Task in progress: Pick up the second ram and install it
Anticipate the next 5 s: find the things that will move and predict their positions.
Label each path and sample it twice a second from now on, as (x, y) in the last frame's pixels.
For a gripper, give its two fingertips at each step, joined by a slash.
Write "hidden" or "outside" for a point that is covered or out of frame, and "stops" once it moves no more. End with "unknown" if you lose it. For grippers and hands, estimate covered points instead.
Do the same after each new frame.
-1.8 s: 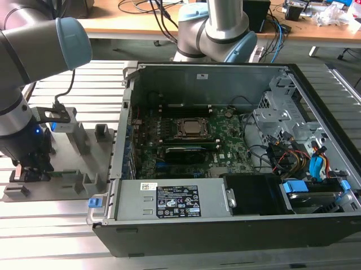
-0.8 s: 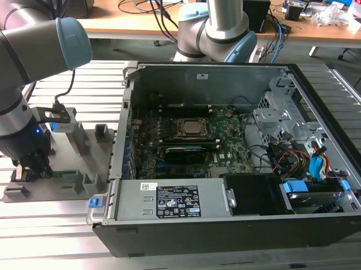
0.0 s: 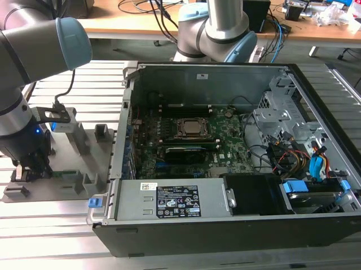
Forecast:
green RAM stick: (46, 175) (45, 174) (44, 173) (42, 171) (40, 168) (38, 166) (36, 162) (33, 158) (30, 155) (27, 150) (23, 146)
robot gripper: (46, 176)/(46, 174) (45, 175)/(46, 173) (44, 173)/(44, 171) (42, 171)/(43, 169) (41, 168)/(41, 166) (39, 166)/(40, 164) (36, 162)/(37, 160) (34, 159)/(34, 156) (31, 155)/(32, 153) (28, 151)/(28, 148) (24, 146)/(24, 143)

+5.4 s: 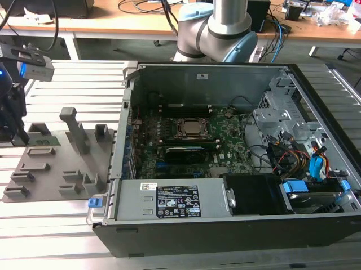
green RAM stick: (20, 142) (17, 137) (13, 132) (9, 127) (6, 122) (3, 115) (0, 108) (0, 101) (0, 94) (0, 87) (0, 87)
robot gripper: (21, 142)/(21, 140) (17, 137)/(18, 135) (14, 132)/(14, 130) (10, 127)/(11, 125) (6, 122)/(7, 120) (3, 115)/(3, 113) (0, 108)/(0, 105) (0, 101)/(0, 98) (0, 94)/(0, 91) (0, 87)/(0, 84) (1, 87)/(2, 85)

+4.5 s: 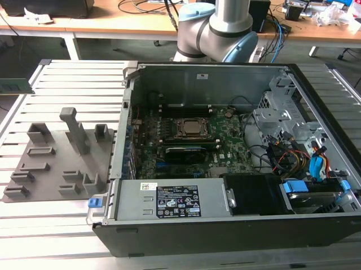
green RAM stick: (0, 87) (0, 87) (8, 87) (23, 87) (37, 87) (51, 87) (68, 87) (86, 87) (103, 87) (115, 87) (127, 87)
robot gripper: (0, 87)/(0, 84) (1, 87)/(2, 85) (10, 87)/(11, 85) (24, 88)/(25, 86) (38, 88)/(39, 86) (52, 88)/(53, 86) (69, 88)/(70, 86) (87, 88)/(88, 86) (104, 88)/(105, 86) (116, 88)/(117, 86) (128, 88)/(129, 86)

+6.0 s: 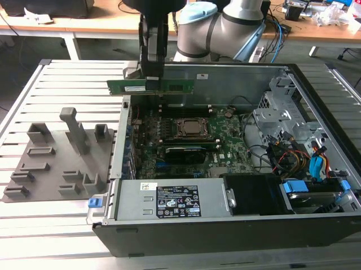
green RAM stick: (151, 87) (170, 87) (184, 87) (195, 86) (203, 86) (204, 87) (206, 88) (207, 89) (210, 92) (212, 97) (213, 101)
robot gripper: (152, 88)/(153, 86) (173, 88)/(173, 85) (188, 87)/(187, 85) (198, 87)/(198, 85) (206, 87)/(206, 85) (208, 88)/(207, 86) (209, 89)/(209, 87) (211, 90)/(210, 88) (214, 93)/(213, 91) (216, 99)/(215, 96) (217, 102)/(216, 100)

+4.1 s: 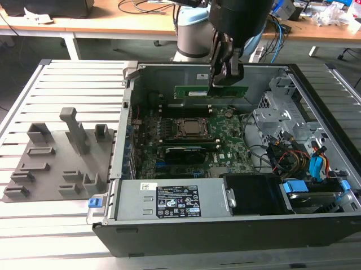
green RAM stick: (210, 92) (212, 99) (213, 101) (213, 101) (212, 103) (211, 106) (210, 111) (210, 114) (209, 116) (208, 118) (207, 118)
robot gripper: (214, 93)/(214, 91) (216, 100)/(215, 98) (217, 102)/(216, 100) (217, 102)/(216, 100) (216, 104)/(215, 102) (215, 106)/(214, 104) (213, 111)/(213, 109) (213, 114)/(212, 112) (212, 117)/(211, 114) (211, 118)/(210, 116) (210, 119)/(209, 116)

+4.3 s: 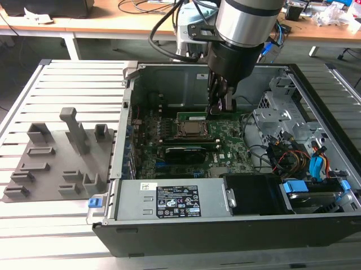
green RAM stick: (208, 118) (207, 118) (206, 118) (205, 119) (204, 119) (203, 120) (202, 120) stops
robot gripper: (212, 118)/(211, 116) (210, 119)/(210, 116) (209, 119)/(208, 117) (207, 119)/(207, 117) (206, 120)/(205, 118) (205, 120)/(205, 118) (205, 121)/(204, 119) stops

